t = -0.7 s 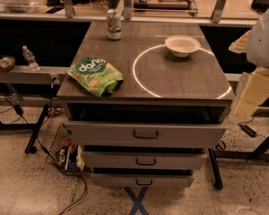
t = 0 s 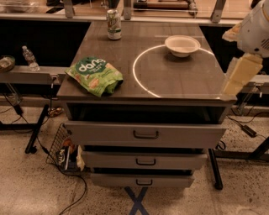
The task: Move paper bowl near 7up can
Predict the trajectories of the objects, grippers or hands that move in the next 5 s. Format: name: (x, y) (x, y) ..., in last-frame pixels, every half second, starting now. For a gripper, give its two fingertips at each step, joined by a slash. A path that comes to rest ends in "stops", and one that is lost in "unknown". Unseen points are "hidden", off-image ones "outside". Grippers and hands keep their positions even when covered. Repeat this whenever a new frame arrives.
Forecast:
white paper bowl: (182, 46) (182, 46) (182, 46) (182, 46) (182, 46) (182, 46) (182, 46) (181, 43) (180, 39) (177, 37) (164, 27)
robot gripper with yellow fingers: (225, 98)/(223, 37) (204, 75)/(207, 24) (195, 65)/(201, 18) (189, 64)/(198, 20) (179, 64)/(190, 28) (171, 64)/(184, 33) (167, 63)/(180, 36) (169, 53)/(178, 36) (172, 43)/(176, 36) (169, 41)/(173, 34) (157, 32)/(160, 26)

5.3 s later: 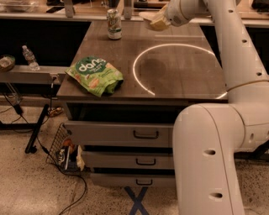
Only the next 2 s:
white paper bowl: (156, 21) (141, 27) (132, 35) (129, 39) (127, 40)
robot gripper with yellow fingers: (148, 27)/(152, 20) (134, 33)/(138, 26) (126, 39)/(129, 33) (123, 45)/(127, 35) (123, 54)/(129, 33)

